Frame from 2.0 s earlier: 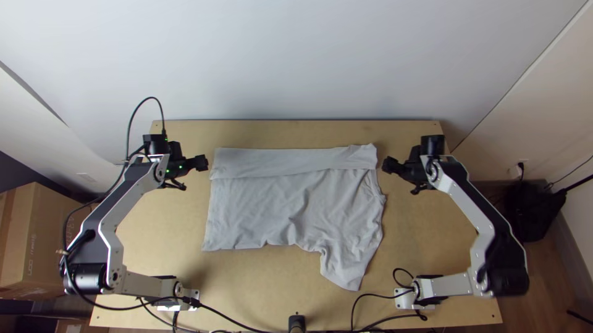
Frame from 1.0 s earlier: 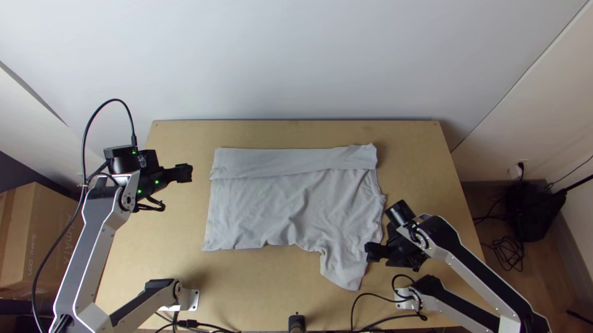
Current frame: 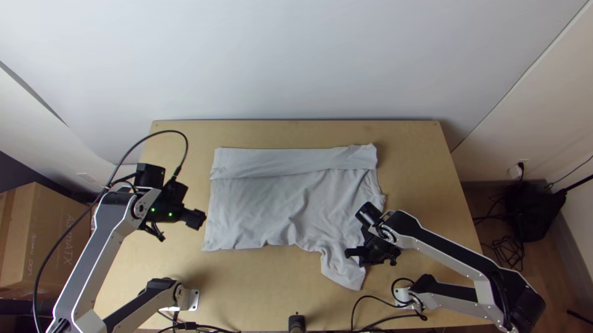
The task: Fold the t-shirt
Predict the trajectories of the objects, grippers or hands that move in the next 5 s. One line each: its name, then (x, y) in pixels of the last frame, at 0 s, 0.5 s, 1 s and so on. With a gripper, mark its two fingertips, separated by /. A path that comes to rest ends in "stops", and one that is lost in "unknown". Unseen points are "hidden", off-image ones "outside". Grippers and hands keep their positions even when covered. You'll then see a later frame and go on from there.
light grey t-shirt: (301, 202) (301, 202) (301, 202) (301, 202) (300, 196) (298, 190) (298, 184) (298, 177) (298, 171) stops
robot's left gripper: (185, 210)/(209, 220) (191, 242)/(210, 256) (195, 244)/(213, 257) (198, 242)/(217, 255) (194, 239)/(213, 250) (200, 221)/(200, 221) (201, 197)/(201, 197) (206, 171)/(206, 171) (211, 156)/(211, 156) (205, 157)/(225, 160) (201, 156)/(220, 154)
robot's right gripper: (347, 265)/(372, 264) (349, 258)/(373, 258) (350, 256)/(375, 256) (350, 254)/(375, 254) (366, 238)/(390, 241) (370, 217)/(395, 220) (365, 193)/(389, 196) (361, 162)/(384, 166) (356, 145)/(377, 149) (352, 147)/(372, 153) (368, 131)/(388, 139)

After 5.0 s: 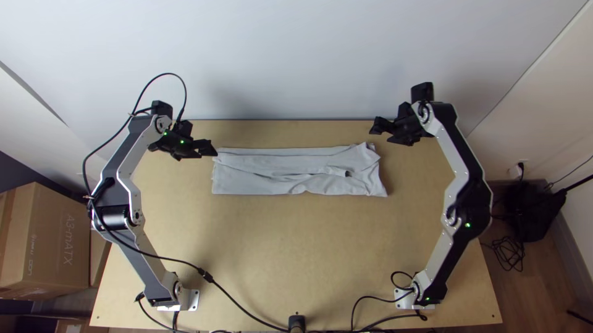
light grey t-shirt: (298, 171) (298, 171) (298, 171) (269, 173) (245, 175) (244, 173) (243, 172) (253, 172) (256, 173) stops
robot's left gripper: (201, 156)/(220, 154) (206, 174)/(221, 170) (223, 169)/(238, 164) (234, 173)/(249, 170) (160, 182)/(177, 175) (147, 161)/(172, 165) (197, 144)/(222, 157) (227, 137)/(249, 154) (252, 145)/(270, 163) (282, 154)/(296, 172) (279, 117)/(303, 134)
robot's right gripper: (368, 131)/(388, 139) (375, 116)/(386, 132) (381, 113)/(392, 130) (380, 114)/(390, 131) (378, 120)/(389, 137) (381, 125)/(394, 141) (387, 131)/(399, 146) (389, 142)/(402, 157) (391, 151)/(404, 164) (376, 169)/(390, 179) (344, 182)/(359, 188)

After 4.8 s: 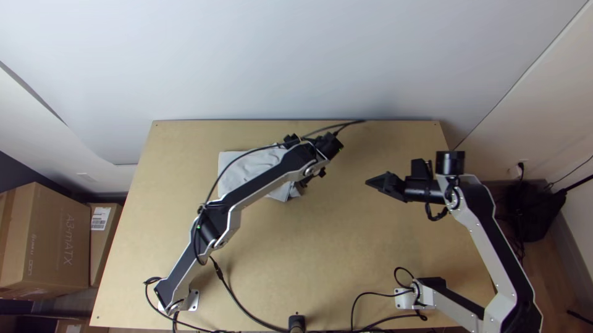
light grey t-shirt: (260, 173) (260, 173) (260, 173) (255, 171) (311, 159) (379, 151) (418, 152) stops
robot's left gripper: (294, 139)/(312, 157) (233, 87)/(268, 102) (128, 93)/(171, 95) (70, 125)/(111, 115) (60, 129)/(102, 118) (66, 122)/(105, 111) (76, 116)/(114, 107) (95, 113)/(130, 105) (105, 130)/(141, 126) (117, 184)/(153, 181) (146, 209)/(176, 207)
robot's right gripper: (364, 180)/(378, 188) (314, 187)/(330, 191) (280, 171)/(298, 174) (268, 161)/(285, 164) (312, 151)/(327, 159) (407, 148)/(418, 164) (448, 146)/(460, 163) (512, 85)/(540, 100) (525, 83)/(570, 90) (479, 177)/(525, 175) (440, 192)/(473, 192)

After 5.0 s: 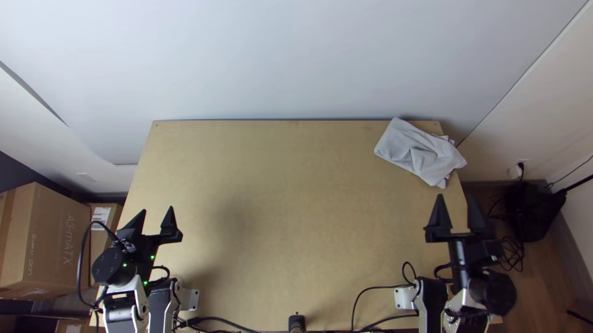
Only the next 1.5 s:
robot's left gripper: (146, 209)/(176, 207) (153, 204)/(183, 202) stops
robot's right gripper: (440, 192)/(473, 192) (416, 195)/(442, 198) (417, 198)/(443, 202) (417, 198)/(443, 203)

